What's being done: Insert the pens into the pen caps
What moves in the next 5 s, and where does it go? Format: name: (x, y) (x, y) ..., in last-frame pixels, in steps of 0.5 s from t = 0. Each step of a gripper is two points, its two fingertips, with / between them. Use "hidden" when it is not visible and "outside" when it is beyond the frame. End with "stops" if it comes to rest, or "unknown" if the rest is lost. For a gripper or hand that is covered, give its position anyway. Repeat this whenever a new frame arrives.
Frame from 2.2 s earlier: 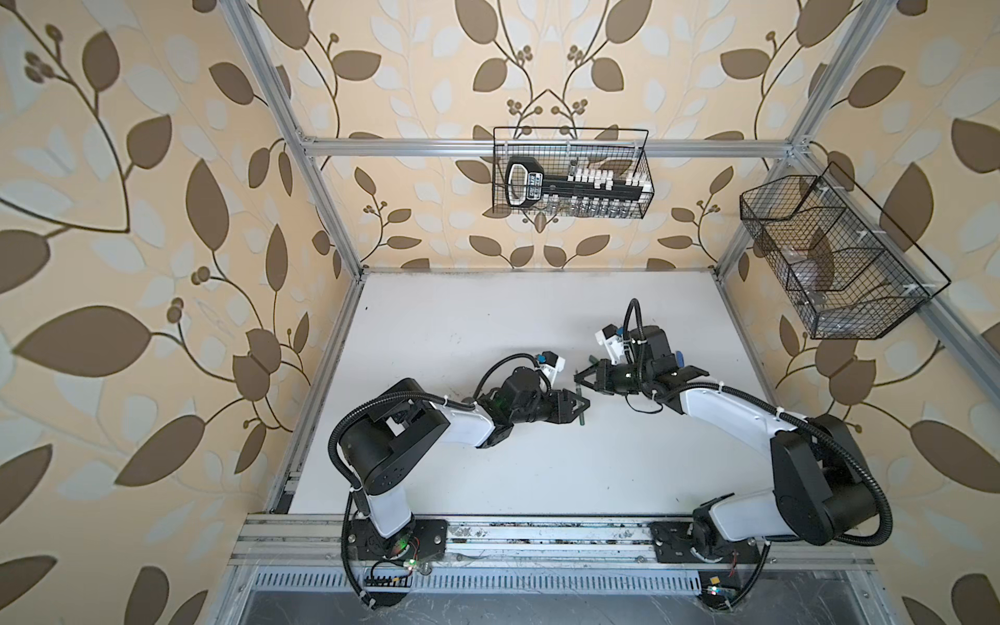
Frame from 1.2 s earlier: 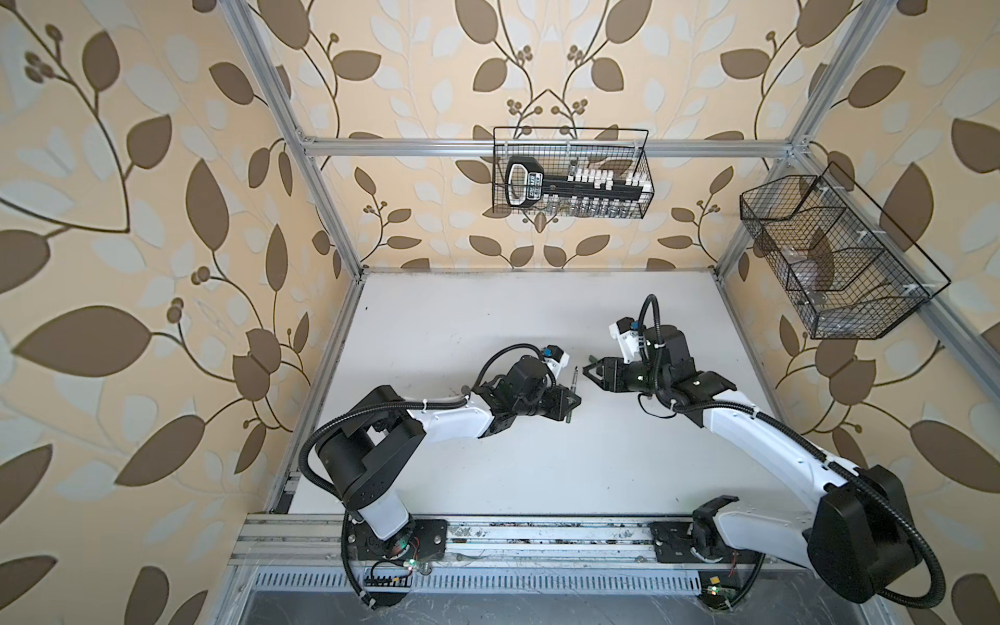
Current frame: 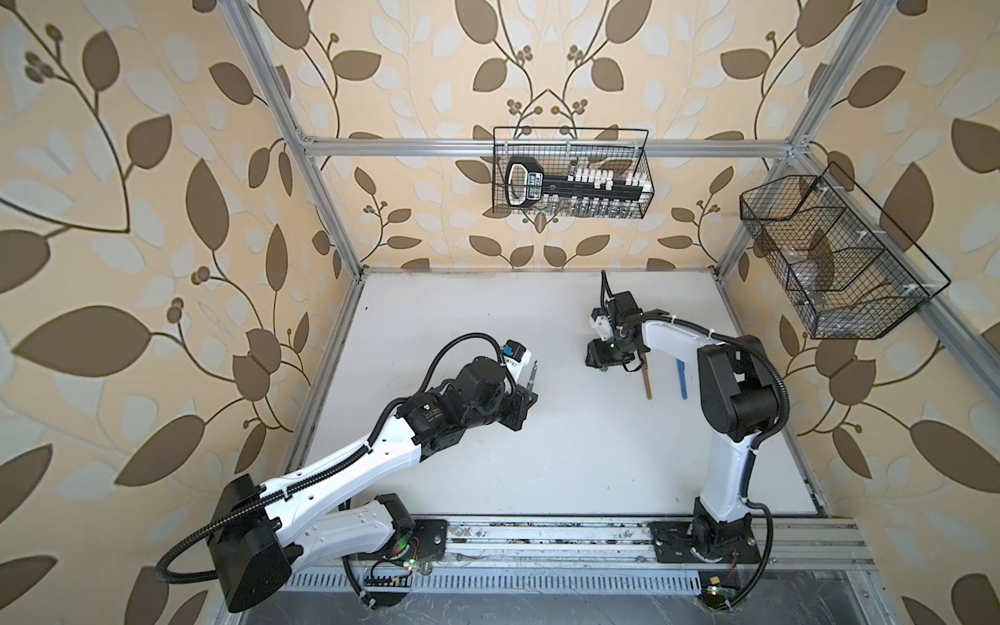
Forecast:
green pen: (528, 389) (528, 389) (527, 391) (526, 392) (525, 392) (526, 393) (533, 393) (544, 392) (545, 389) (550, 394) (552, 398)
green pen cap: (602, 364) (589, 372) hidden hidden hidden hidden (579, 377) (582, 372) (589, 372) (578, 356) (572, 344)
robot's left gripper: (531, 396)/(536, 399) (531, 396)/(536, 399) (531, 398)/(535, 400) (529, 399)/(533, 401) (529, 399)/(533, 401) (529, 399)/(533, 401) (533, 406)/(538, 409) (548, 400)/(552, 402) (548, 395)/(553, 398) (552, 399)/(557, 402) (554, 400)/(559, 404)
robot's right gripper: (587, 363)/(603, 361) (568, 370)/(582, 367) (575, 378)/(587, 374) (574, 376)/(586, 371) (578, 379)/(586, 375) (579, 377)/(583, 375) (580, 388)/(583, 387) (582, 381)/(584, 381) (589, 377)/(590, 377) (578, 362)/(579, 362) (571, 349)/(572, 349)

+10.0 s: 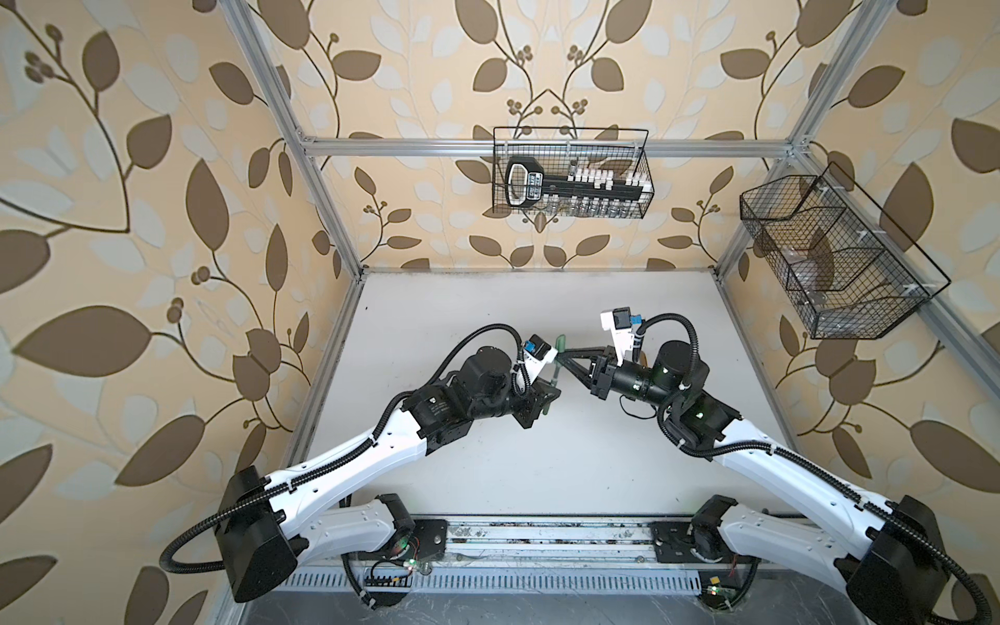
green pen: (552, 387) (553, 379) (554, 369) (555, 364) (555, 364) (554, 364) (553, 366) (553, 366) (547, 369) stops
robot's left gripper: (554, 388)/(558, 392) (555, 381)/(559, 386) (558, 370)/(562, 375) (559, 363)/(564, 368) (559, 363)/(564, 368) (558, 366)/(562, 370) (558, 366)/(562, 371) (555, 363)/(559, 367) (551, 369)/(554, 373) (539, 368)/(542, 371) (550, 355)/(552, 359)
robot's right gripper: (558, 357)/(560, 355) (556, 351)/(558, 348) (554, 352)/(556, 349) (554, 359)/(559, 351) (568, 364)/(577, 351) (565, 340)/(572, 329) (558, 333)/(560, 330) (557, 335)/(558, 333) (553, 343)/(554, 342) (544, 349)/(546, 348) (550, 351)/(555, 346)

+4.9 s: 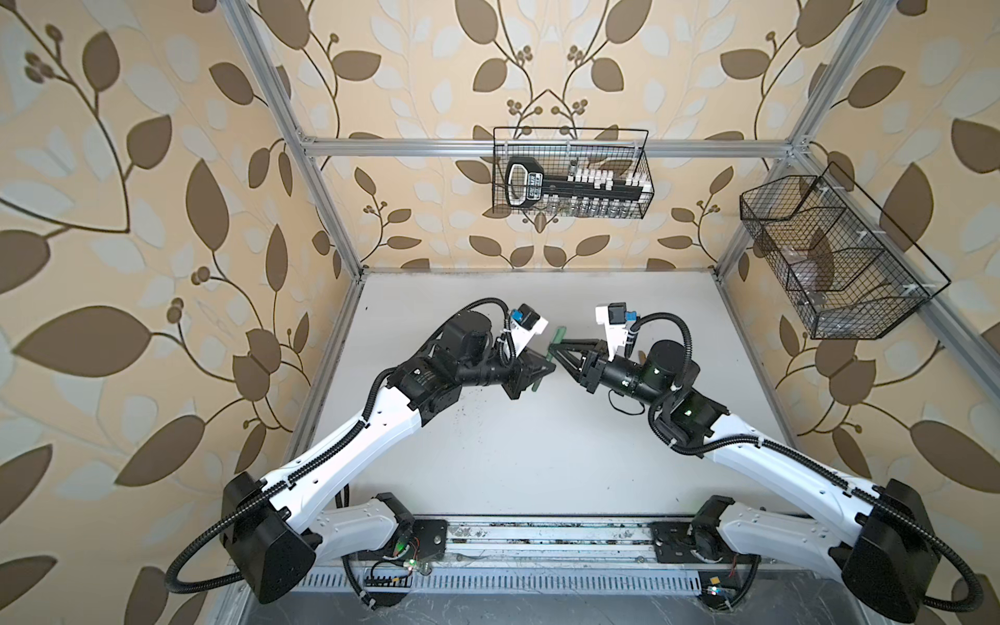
green pen: (545, 364) (543, 376) (546, 380) (552, 375) (545, 384) (545, 384) (545, 384) (545, 384) (544, 382) (545, 381) (550, 372)
green pen cap: (556, 339) (551, 349) (553, 352) (558, 347) (552, 356) (552, 356) (552, 356) (551, 355) (550, 355) (549, 360) (556, 352)
robot's left gripper: (549, 363)/(552, 366) (548, 381)/(550, 383) (551, 381)/(554, 384) (542, 380)/(554, 390) (543, 383)/(553, 391) (548, 385)/(553, 390) (547, 387)/(552, 392) (549, 389)/(551, 391) (548, 387)/(551, 390) (549, 387)/(551, 389) (552, 374)/(555, 377)
robot's right gripper: (550, 347)/(554, 344) (551, 360)/(558, 352) (539, 367)/(545, 361) (544, 360)/(545, 358) (539, 368)/(540, 367) (539, 368)/(539, 367) (539, 368)/(539, 366) (539, 368)/(540, 365) (547, 362)/(555, 352) (548, 349)/(550, 346) (555, 342)/(557, 341)

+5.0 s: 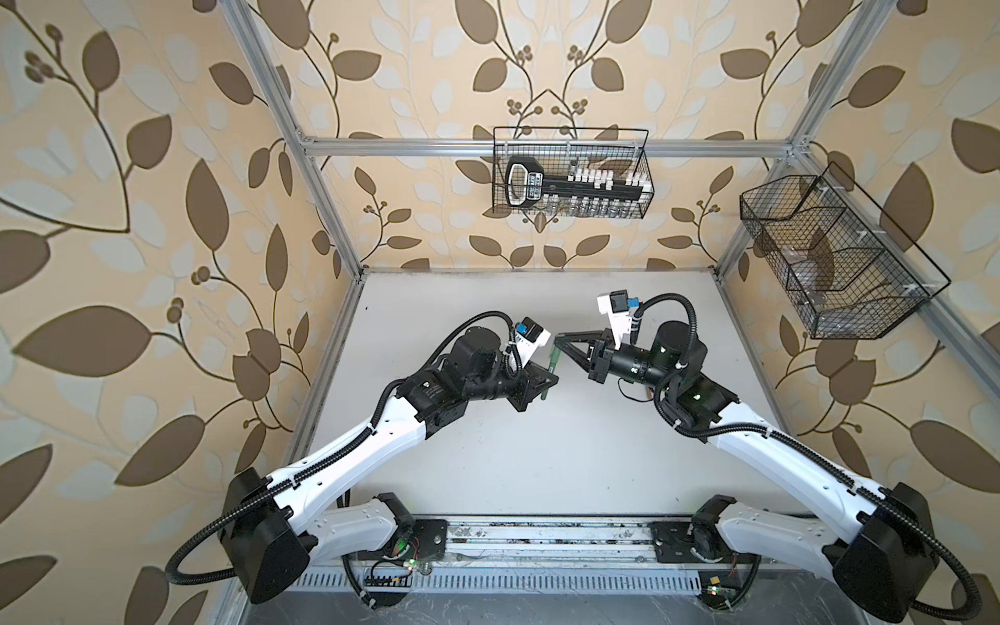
green pen: (550, 372) (558, 349) (554, 358) (553, 361) (551, 362) (547, 369) (535, 377) (529, 363) (545, 376) (589, 363) (611, 385)
green pen cap: (556, 352) (562, 324) (559, 334) (558, 341) (557, 344) (555, 352) (546, 359) (542, 346) (554, 355) (595, 343) (612, 367)
robot's left gripper: (552, 374)/(555, 377) (561, 355)/(563, 357) (559, 365)/(561, 367) (559, 367)/(561, 369) (553, 363)/(556, 365) (550, 366)/(552, 368) (537, 372)/(539, 374) (535, 354)/(537, 356) (495, 331)/(512, 338) (424, 346)/(465, 340) (412, 359)/(454, 350)
robot's right gripper: (555, 342)/(557, 341) (566, 353)/(572, 346) (555, 337)/(560, 329) (553, 329)/(556, 323) (552, 331)/(553, 330) (553, 343)/(554, 342) (541, 354)/(543, 352) (551, 334)/(552, 333) (549, 346)/(550, 345) (594, 333)/(596, 333) (608, 359)/(610, 359)

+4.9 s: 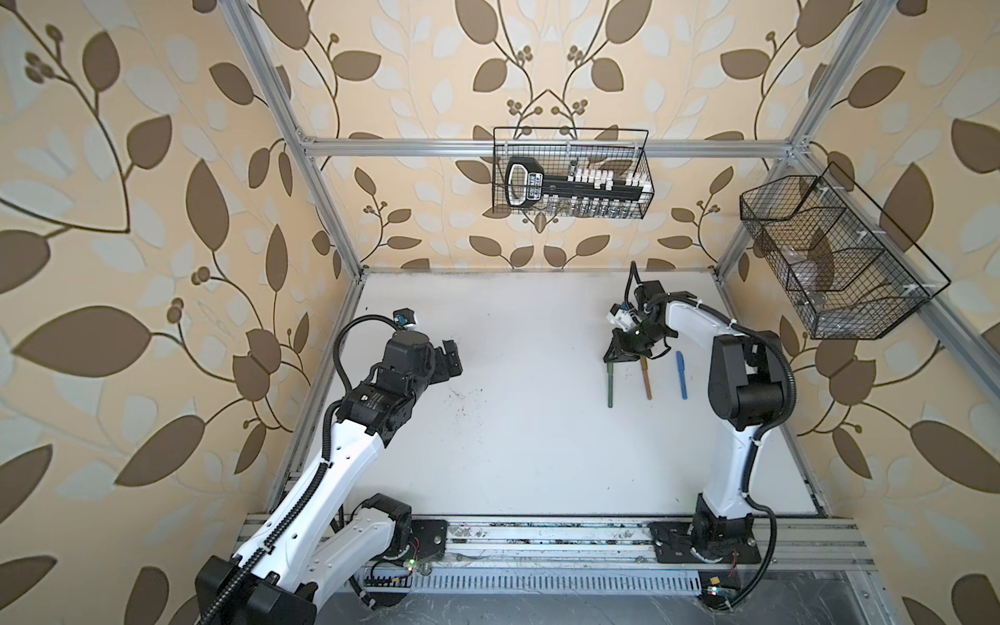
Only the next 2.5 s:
robot's left gripper: (413, 357)/(455, 347) (405, 366)/(447, 356) (397, 365)/(439, 354) (367, 373)/(408, 361) (371, 378)/(409, 365) (383, 375)/(420, 365)
robot's right gripper: (606, 359)/(608, 360) (612, 360)/(614, 360) (609, 348)/(623, 349) (634, 358)/(673, 356) (656, 368)/(698, 372) (656, 365)/(697, 368)

